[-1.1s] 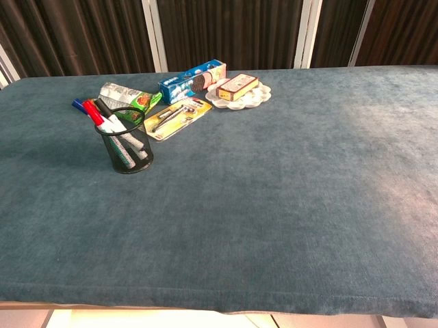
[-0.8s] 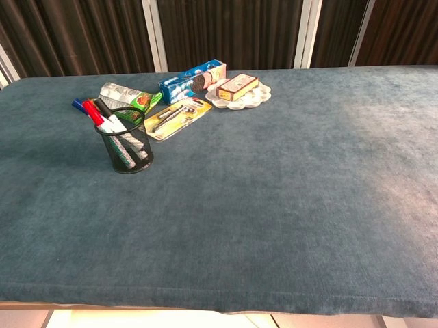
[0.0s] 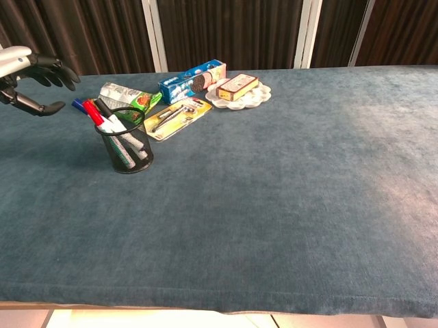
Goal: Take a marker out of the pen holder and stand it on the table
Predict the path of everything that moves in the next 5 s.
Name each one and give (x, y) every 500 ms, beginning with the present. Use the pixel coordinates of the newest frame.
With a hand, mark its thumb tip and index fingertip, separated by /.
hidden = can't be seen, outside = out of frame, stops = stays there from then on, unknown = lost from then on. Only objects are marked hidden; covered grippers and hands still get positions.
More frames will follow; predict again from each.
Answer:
blue-capped marker: (111, 130) (111, 130) (111, 130) (109, 128) (102, 120) (64, 102) (37, 50) (163, 70) (178, 110) (188, 139) (198, 161)
black mesh pen holder: (127, 142) (127, 142) (127, 142) (126, 141) (123, 135) (116, 133) (129, 136) stops
red-capped marker: (110, 135) (110, 135) (109, 135) (110, 134) (114, 127) (107, 124) (137, 125) (133, 124) stops
black-capped marker: (120, 125) (120, 125) (120, 125) (118, 125) (111, 128) (101, 120) (128, 130) (125, 131) stops
five-fingered robot hand: (64, 104)/(79, 81) (82, 107)/(98, 86) (79, 108)/(90, 99) (81, 107)/(88, 100) (82, 102)/(83, 96) (40, 82)/(41, 77) outside (149, 57)/(149, 50) (167, 95)/(174, 63) outside outside

